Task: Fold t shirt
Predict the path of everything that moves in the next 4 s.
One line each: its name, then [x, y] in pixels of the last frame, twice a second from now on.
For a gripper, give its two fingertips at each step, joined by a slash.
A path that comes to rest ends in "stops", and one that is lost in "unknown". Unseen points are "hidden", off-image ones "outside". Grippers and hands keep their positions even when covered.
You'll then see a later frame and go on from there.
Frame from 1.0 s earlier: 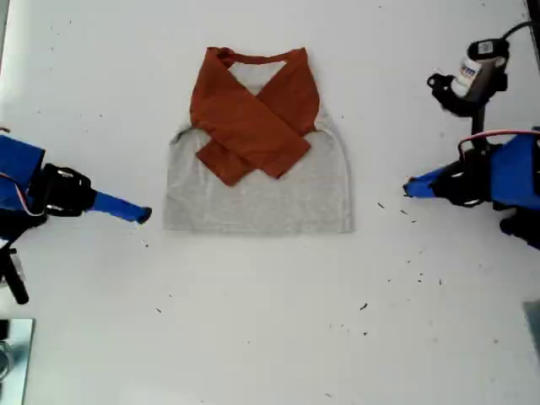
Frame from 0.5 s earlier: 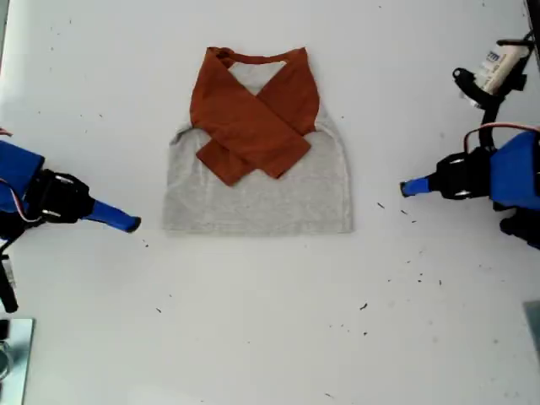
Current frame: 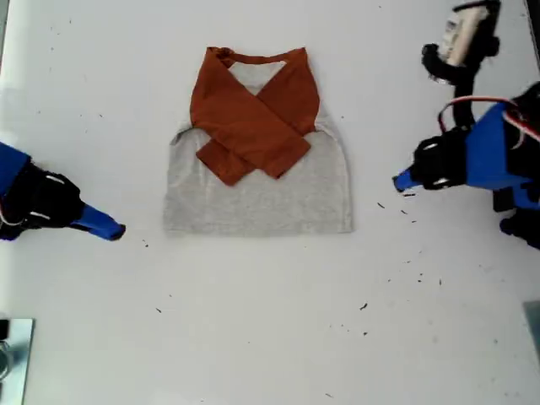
gray and rust t-shirt: [258, 151] [258, 151] [258, 151] [258, 151] [257, 153] [253, 200] [247, 150] [247, 126] [248, 121]
robot's left gripper: [117, 235]/[117, 235] [127, 238]/[148, 244] [147, 232]/[174, 240] [161, 215]/[189, 220] [179, 214]/[179, 214] [165, 286]/[165, 286] [172, 166]/[173, 165] [153, 141]/[165, 136] [137, 231]/[138, 231]
robot's right gripper: [404, 179]/[400, 179] [375, 186]/[344, 194] [360, 201]/[329, 211] [355, 209]/[329, 217] [338, 211]/[334, 212] [348, 265]/[344, 267] [309, 131]/[303, 132] [381, 119]/[353, 116] [413, 204]/[410, 204]

